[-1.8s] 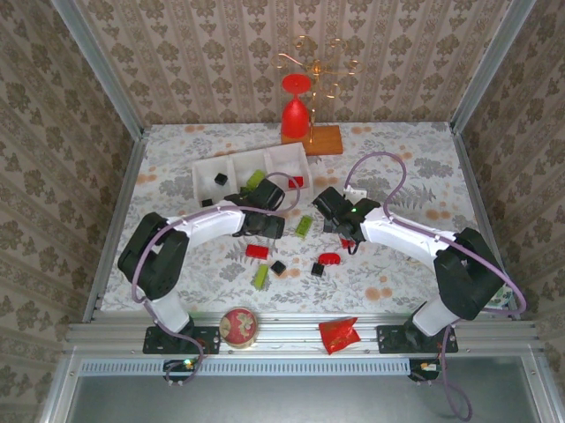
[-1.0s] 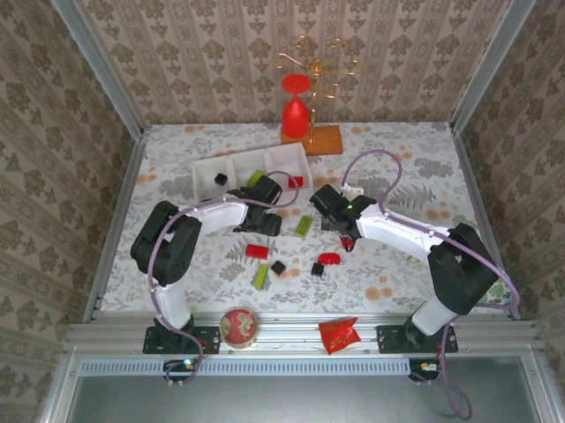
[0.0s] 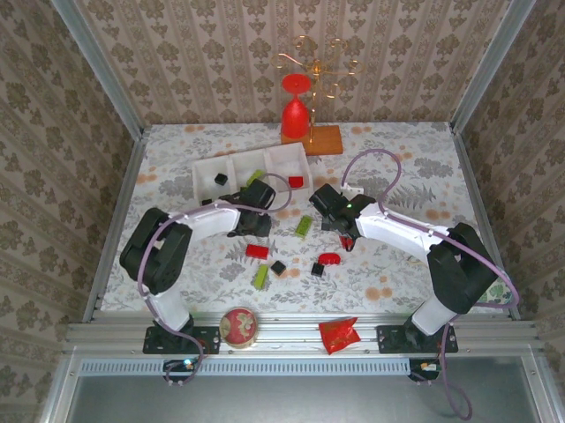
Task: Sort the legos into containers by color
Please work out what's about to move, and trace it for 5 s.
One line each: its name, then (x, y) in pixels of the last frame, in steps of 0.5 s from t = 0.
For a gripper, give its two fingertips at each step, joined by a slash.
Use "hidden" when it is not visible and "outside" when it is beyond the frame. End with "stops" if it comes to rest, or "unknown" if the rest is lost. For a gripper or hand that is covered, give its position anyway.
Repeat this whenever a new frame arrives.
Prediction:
robot's left gripper: (255, 226)/(263, 228) (250, 218)/(259, 219) (241, 213)/(250, 214) (221, 204)/(230, 203) (212, 188)/(221, 187) (211, 184)/(221, 183) (207, 184)/(224, 182) (193, 182)/(222, 175) (186, 193)/(217, 185) (184, 198)/(215, 188) (184, 201)/(215, 191)
robot's right gripper: (336, 220)/(368, 223) (339, 222)/(371, 225) (342, 224)/(374, 228) (341, 224)/(374, 228) (340, 225)/(373, 229) (336, 230)/(367, 232) (336, 232)/(363, 233) (335, 237)/(357, 236) (337, 238)/(356, 237) (337, 238)/(348, 237) (338, 237)/(347, 237)

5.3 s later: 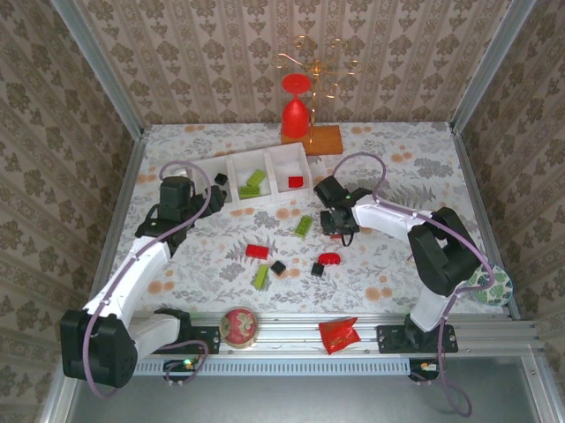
red lego brick: (336, 231) hidden hidden hidden (286, 182) stops
robot's left gripper: (184, 203)/(214, 193) (182, 203)/(212, 193) (184, 204)/(214, 194) (191, 208)/(222, 200) (200, 212)/(231, 206) (208, 223)/(240, 218) (232, 244)/(257, 245) (248, 263)/(265, 266) (249, 271)/(266, 274) (252, 274)/(266, 278) (255, 276)/(262, 277)
robot's right gripper: (331, 229)/(340, 228) (307, 193)/(316, 193) (290, 177)/(299, 176) (288, 178)/(296, 176) (283, 174)/(296, 172) (283, 179)/(299, 175) (290, 190)/(319, 186) (315, 203)/(347, 202) (320, 200)/(352, 201) stops

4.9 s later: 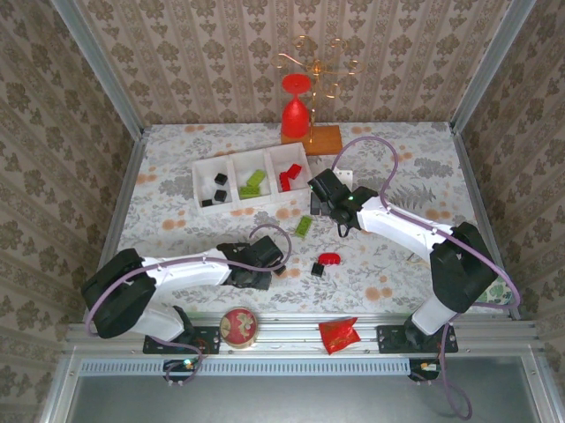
robot's left gripper: (256, 276)/(262, 278) (246, 260)/(253, 261) (236, 218)/(243, 218) (242, 185)/(248, 185) (244, 177)/(250, 177) (246, 175)/(253, 175) (244, 176)/(256, 176) (235, 176)/(257, 176) (211, 186)/(243, 182) (201, 197)/(233, 191) (196, 199)/(227, 192)
robot's right gripper: (322, 202)/(354, 203) (326, 205)/(358, 206) (328, 211)/(360, 212) (334, 211)/(367, 214) (336, 213)/(369, 217) (336, 213)/(368, 217) (335, 214)/(368, 217) (330, 232)/(362, 235) (320, 246)/(352, 250) (318, 253)/(350, 256) (318, 256)/(349, 259)

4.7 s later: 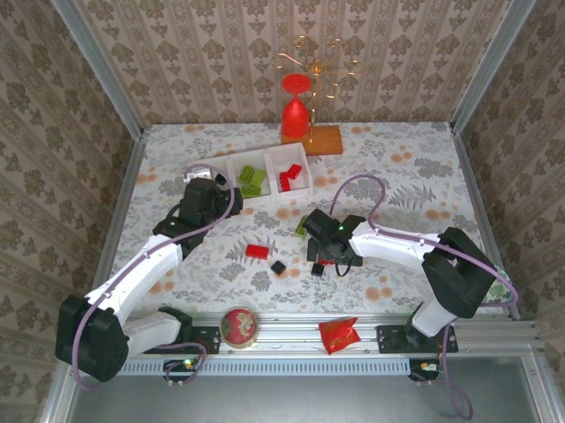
curved red lego: (329, 258) hidden hidden hidden hidden hidden hidden hidden hidden (280, 181) (280, 181)
robot's left gripper: (201, 199)/(233, 193) (196, 199)/(228, 192) (196, 202)/(227, 194) (196, 203)/(227, 194) (196, 203)/(227, 195) (196, 204)/(227, 195) (195, 204)/(225, 196) (194, 206)/(225, 197) (198, 206)/(229, 199) (220, 208)/(251, 207) (258, 207)/(285, 212)
robot's right gripper: (318, 254)/(349, 257) (317, 257)/(349, 259) (316, 256)/(345, 258) (317, 259)/(340, 259) (317, 259)/(337, 259) (314, 248)/(334, 248) (293, 201)/(312, 199) (288, 179)/(307, 176) (285, 172)/(309, 168) (290, 183)/(316, 179) (308, 204)/(339, 203)

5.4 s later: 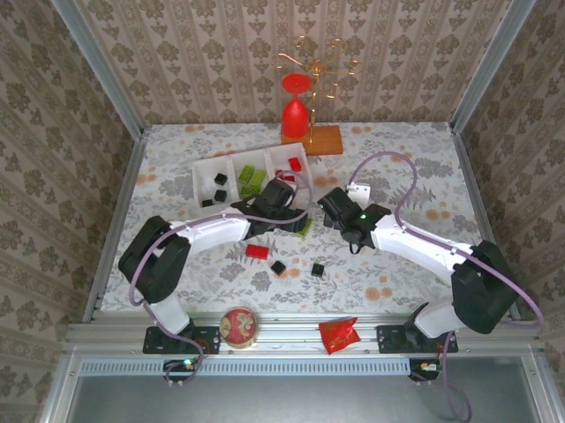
robot's left gripper: (280, 211)/(301, 217) (289, 220)/(308, 227) (293, 225)/(309, 232) (295, 226)/(303, 230) (272, 206)/(281, 208) (240, 185)/(249, 186) (245, 173)/(254, 173) (242, 171)/(258, 173) (233, 169)/(256, 171) (251, 207)/(274, 214) (261, 246)/(282, 255)
robot's right gripper: (337, 212)/(370, 217) (348, 213)/(381, 220) (348, 213)/(381, 220) (348, 214)/(381, 221) (346, 213)/(379, 220) (333, 213)/(365, 218) (320, 219)/(352, 219) (310, 224)/(343, 221) (311, 225)/(344, 222) (320, 226)/(352, 225) (328, 222)/(360, 224)

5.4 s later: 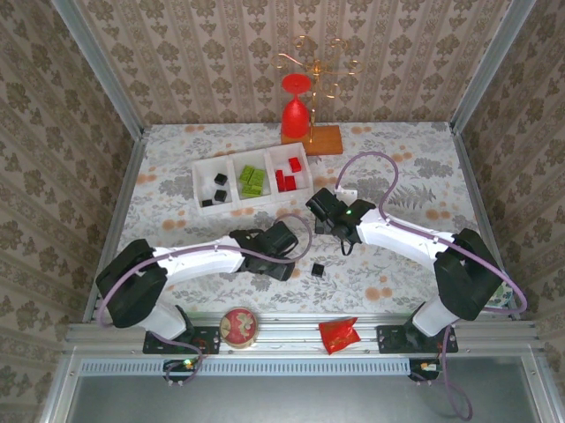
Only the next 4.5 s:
robot's left gripper: (268, 260)/(286, 268) (271, 265)/(284, 271) (273, 265)/(283, 271) (274, 265)/(282, 270) (265, 244)/(274, 247) (225, 217)/(235, 218) (204, 194)/(213, 193) (205, 184)/(215, 182) (201, 182)/(218, 180) (178, 176)/(210, 167)
robot's right gripper: (328, 222)/(361, 224) (330, 223)/(363, 225) (332, 223)/(364, 226) (333, 222)/(366, 226) (332, 223)/(365, 227) (319, 223)/(351, 223) (303, 226)/(334, 223) (287, 233)/(317, 225) (274, 241)/(303, 229) (261, 254)/(283, 238)

